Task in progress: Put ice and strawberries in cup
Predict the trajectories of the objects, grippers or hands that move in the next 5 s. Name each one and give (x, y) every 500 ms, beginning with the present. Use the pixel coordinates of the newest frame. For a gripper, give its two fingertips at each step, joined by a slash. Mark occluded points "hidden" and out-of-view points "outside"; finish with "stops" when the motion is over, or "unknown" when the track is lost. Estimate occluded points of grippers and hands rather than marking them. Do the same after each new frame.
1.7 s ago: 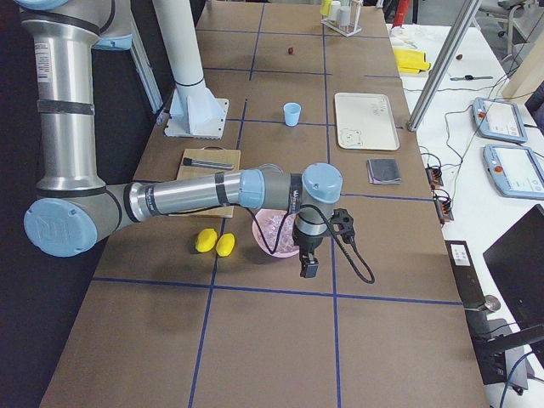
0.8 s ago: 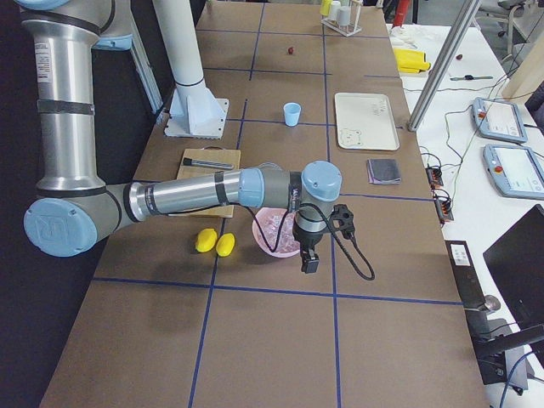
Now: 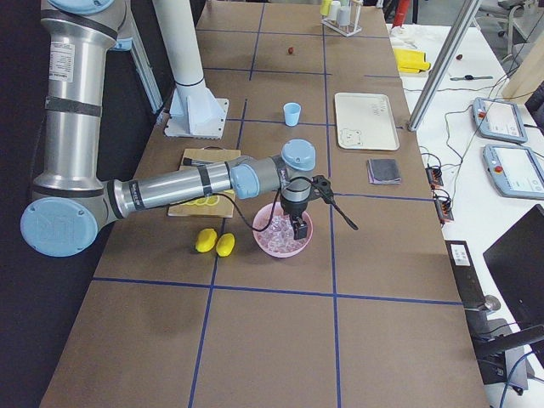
clear ice cube: (282, 241) (282, 241) (282, 241) (282, 241) (282, 241) (283, 236) (286, 220) (289, 176) (292, 128) (293, 99) (293, 104)
left gripper: (301, 239)/(298, 235) (294, 238)/(291, 235) (288, 238)/(286, 235) (285, 239)/(286, 236) (282, 241)/(286, 238) (280, 237)/(286, 235) (283, 221)/(289, 218) (286, 177)/(292, 175) (289, 128)/(294, 127) (292, 99)/(295, 98) (291, 103)/(295, 103)

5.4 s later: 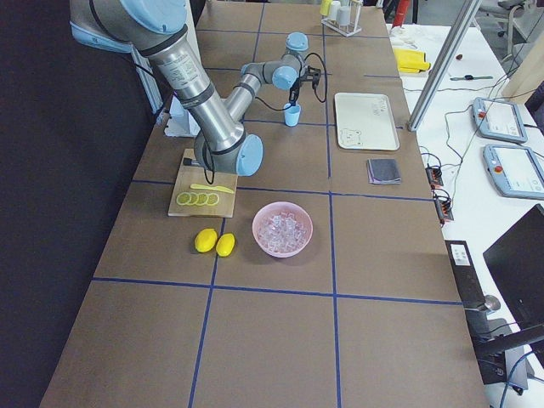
clear ice cube: (281, 224) (281, 224) (281, 224) (281, 224) (281, 224) (281, 224) (281, 224) (281, 224) (282, 222) (284, 208) (291, 177)
left gripper: (291, 105)/(294, 105) (296, 118)/(299, 117) (301, 132)/(304, 131) (295, 184)/(297, 181) (290, 207)/(292, 203) (287, 216)/(288, 212) (284, 223)/(286, 219) (281, 224)/(285, 221) (279, 222)/(285, 220) (281, 209)/(287, 207) (289, 177)/(294, 176)

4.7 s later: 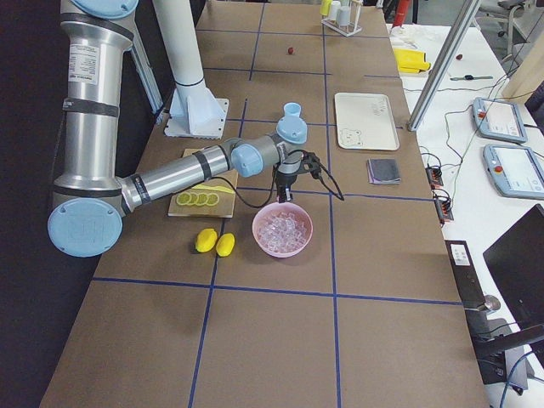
clear ice cube: (285, 201) (297, 153) (297, 134) (295, 118) (293, 108) hidden hidden hidden hidden hidden hidden
left gripper: (282, 202)/(288, 201) (295, 154)/(300, 153) (295, 134)/(299, 133) (293, 118)/(296, 116) (291, 109)/(295, 107) (291, 111)/(293, 109) (297, 124)/(300, 122) (300, 151)/(302, 149) (295, 210)/(295, 206) (294, 221)/(293, 217) (295, 227)/(292, 223)

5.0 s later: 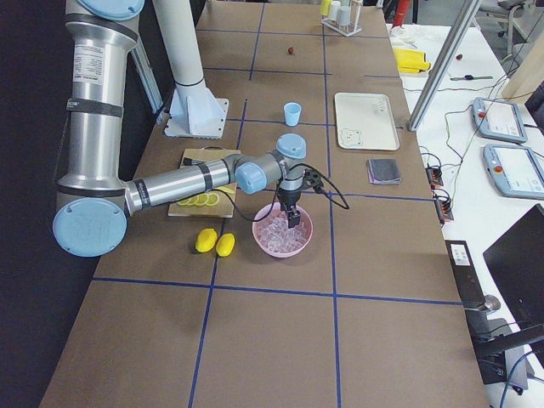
clear ice cube: (292, 231) (292, 231) (292, 229) (292, 225) (298, 165) (298, 128) (294, 114) (290, 106) (290, 110) hidden hidden
left gripper: (295, 227)/(292, 224) (294, 231)/(292, 228) (293, 230)/(293, 227) (290, 226)/(295, 222) (296, 166)/(300, 163) (296, 128)/(299, 127) (292, 114)/(295, 113) (289, 105)/(292, 104) (289, 110)/(292, 108) (288, 111)/(292, 109) (289, 128)/(292, 125)

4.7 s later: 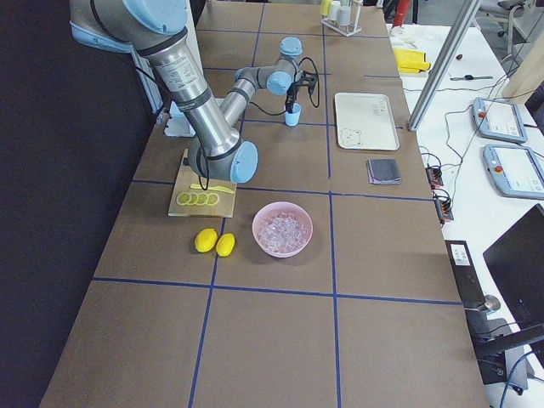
red strawberry: hidden hidden hidden (291, 50) (291, 50) (291, 50) (291, 51) (291, 57) (293, 66) (294, 75) hidden
left gripper: (288, 112)/(292, 110) (290, 142)/(292, 139) (292, 173)/(293, 169) (294, 198)/(294, 194) stops
right gripper: outside outside outside (298, 37)/(298, 33) (294, 48)/(295, 45) (292, 52)/(292, 48) (290, 54)/(291, 51) (291, 60)/(291, 56) (292, 68)/(293, 65) (294, 77)/(294, 74) (293, 87)/(293, 84)

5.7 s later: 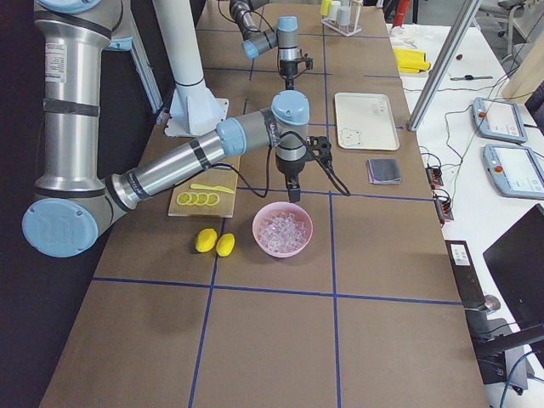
left gripper: (294, 202)/(294, 198) (295, 205)/(295, 201) (297, 208)/(297, 204) (299, 216)/(298, 212) (304, 243)/(302, 239) (301, 255)/(299, 251) (297, 267)/(295, 263) (295, 275)/(292, 271) (296, 272)/(294, 268) (299, 264)/(297, 260) (302, 258)/(299, 254)
right gripper: (290, 101)/(290, 98) (298, 82)/(298, 79) (306, 63)/(306, 60) (313, 41)/(313, 38) (316, 9)/(316, 7) outside outside outside outside outside outside

